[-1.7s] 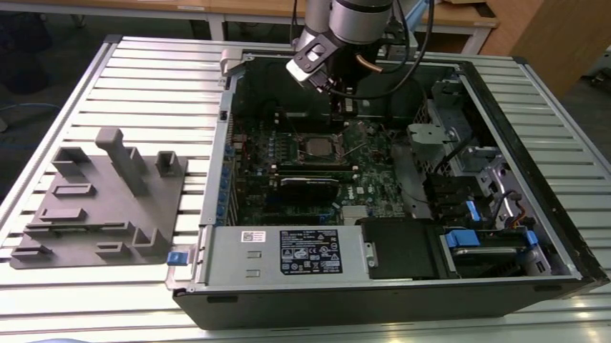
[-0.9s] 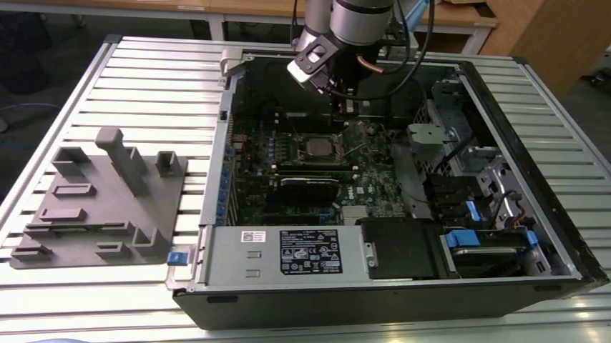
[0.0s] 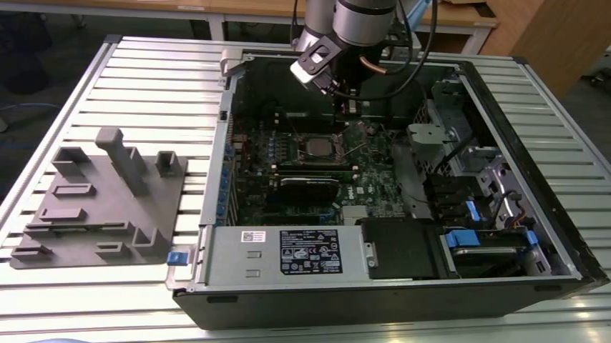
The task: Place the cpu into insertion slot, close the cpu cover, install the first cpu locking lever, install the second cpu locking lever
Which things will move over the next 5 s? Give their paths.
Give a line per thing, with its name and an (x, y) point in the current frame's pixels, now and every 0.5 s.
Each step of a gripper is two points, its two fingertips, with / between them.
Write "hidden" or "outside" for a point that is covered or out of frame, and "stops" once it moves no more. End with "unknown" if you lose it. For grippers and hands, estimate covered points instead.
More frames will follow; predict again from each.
gripper: (338, 135)/(338, 134) (339, 135)/(339, 134) (339, 134)/(339, 133) (341, 134)/(340, 134) (344, 134)/(343, 134) (344, 134)/(344, 133) (344, 133)/(344, 133) (348, 133)/(348, 133) (353, 133)/(353, 133) (358, 133)/(358, 133) (363, 133)/(363, 133)

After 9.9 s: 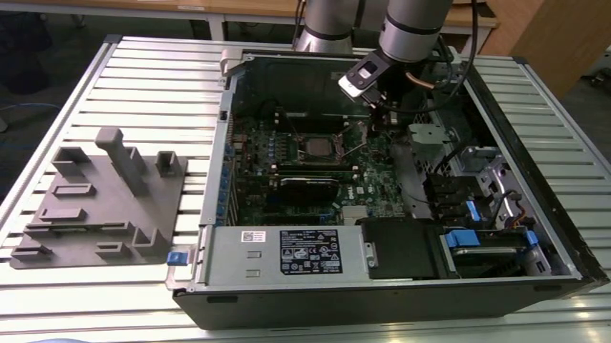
metal CPU socket cover: (351, 139) (351, 139) (351, 138) (351, 137) (350, 137) (348, 136) (344, 134) (338, 134) (330, 140) (322, 145) (320, 146)
gripper: (373, 142)/(373, 141) (370, 142)/(370, 141) (370, 142)/(370, 141) (370, 142)/(370, 141) (368, 142)/(367, 142) (363, 142)/(363, 142) (357, 142)/(357, 142) (350, 142)/(350, 142) (342, 142)/(342, 142) (336, 142)/(336, 142) (335, 142)/(335, 142)

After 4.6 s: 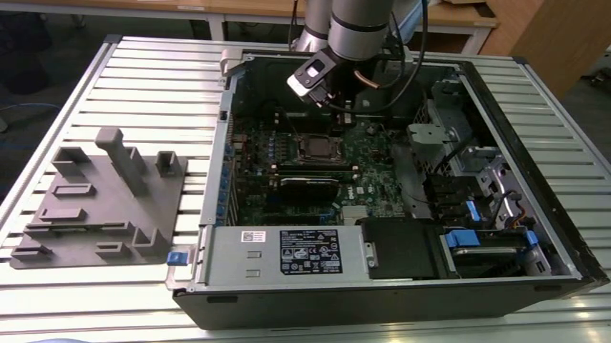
gripper: (335, 142)/(335, 142) (335, 142)/(335, 142) (334, 143)/(333, 142) (327, 143)/(327, 143) (322, 143)/(322, 143) stops

